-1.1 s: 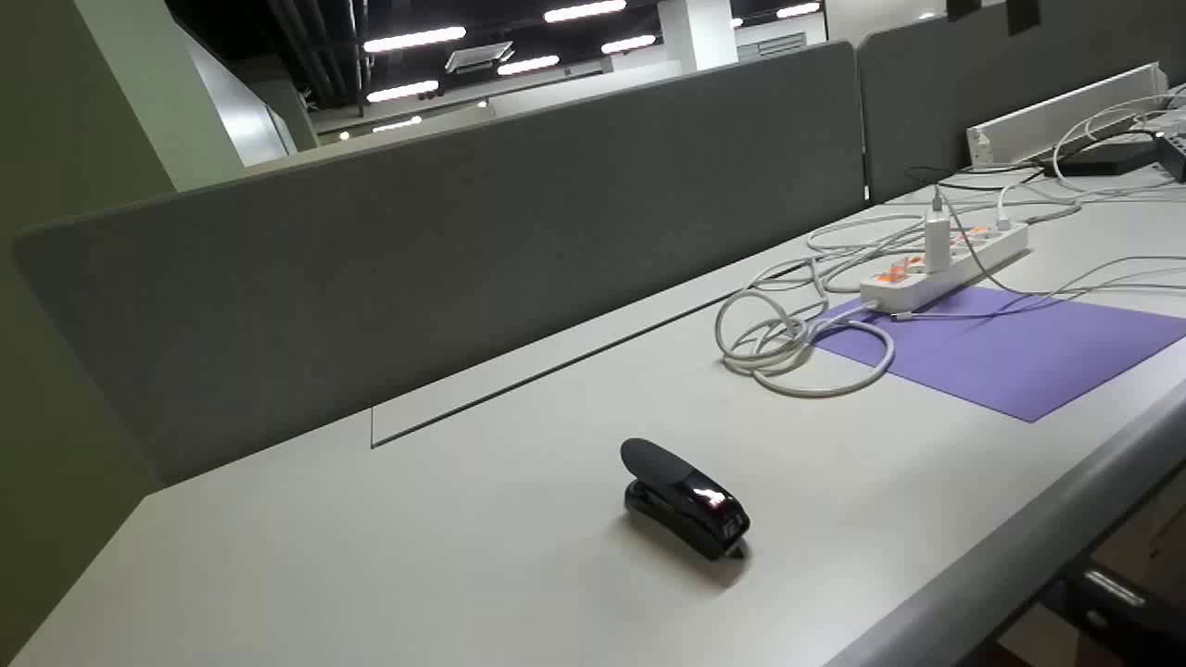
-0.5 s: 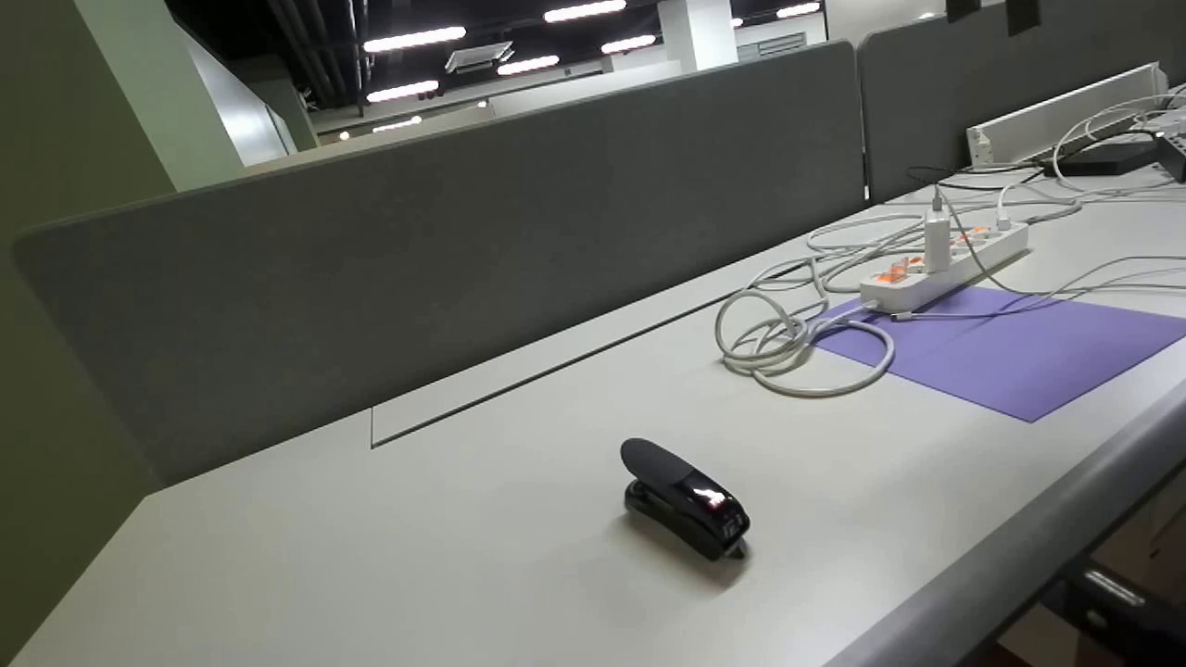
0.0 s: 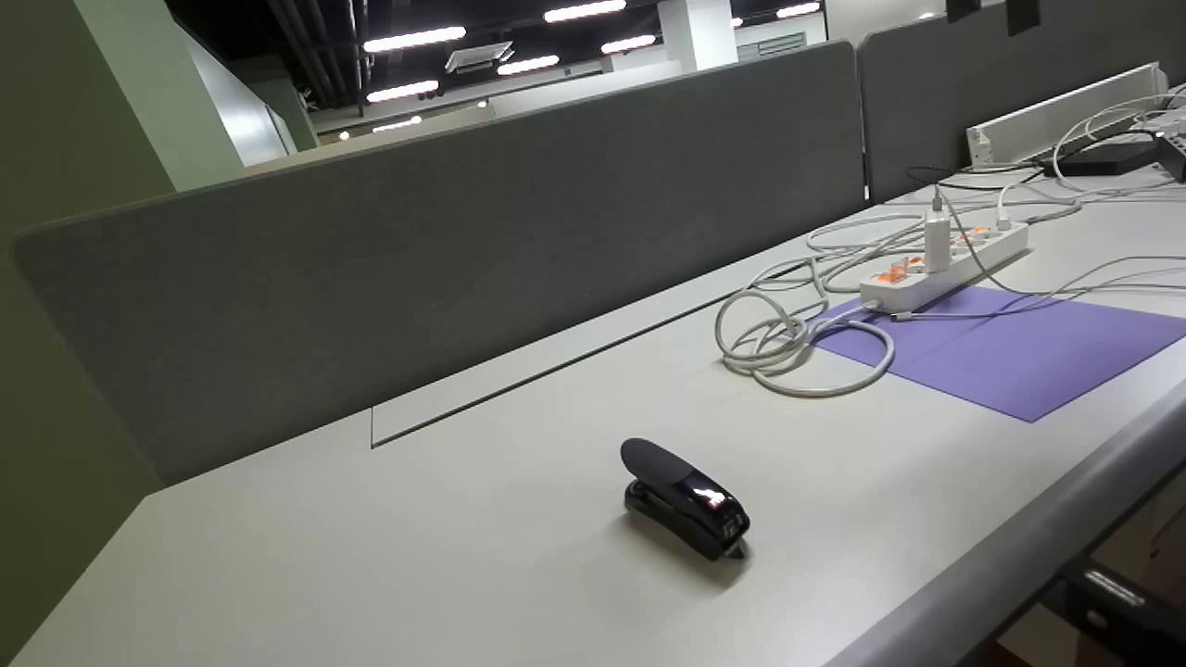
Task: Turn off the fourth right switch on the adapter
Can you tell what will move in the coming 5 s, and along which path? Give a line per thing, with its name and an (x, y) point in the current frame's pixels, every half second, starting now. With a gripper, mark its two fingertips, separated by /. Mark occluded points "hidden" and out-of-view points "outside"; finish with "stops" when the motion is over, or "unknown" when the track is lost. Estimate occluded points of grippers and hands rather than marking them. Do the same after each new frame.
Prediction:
black two-finger robot gripper: (964, 19)/(1023, 31) (935, 28)/(992, 38) (867, 61)/(917, 44) (907, 56)/(964, 37) (913, 54)/(972, 35) (921, 52)/(983, 35) (910, 102)/(966, 84) (905, 160)/(947, 145) (935, 183)/(956, 176) (944, 187)/(955, 184) (941, 210)/(949, 208)

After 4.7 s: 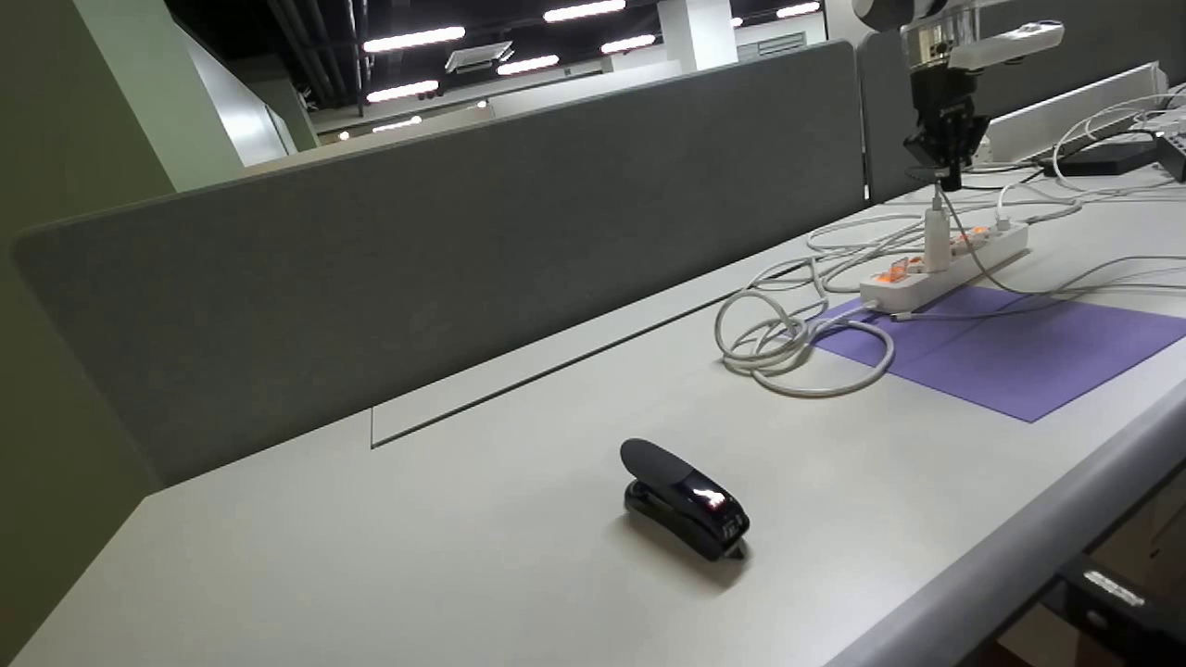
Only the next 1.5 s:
black two-finger robot gripper: (947, 189)/(954, 187) (939, 221)/(946, 219) (933, 237)/(941, 235) (930, 245)/(937, 244)

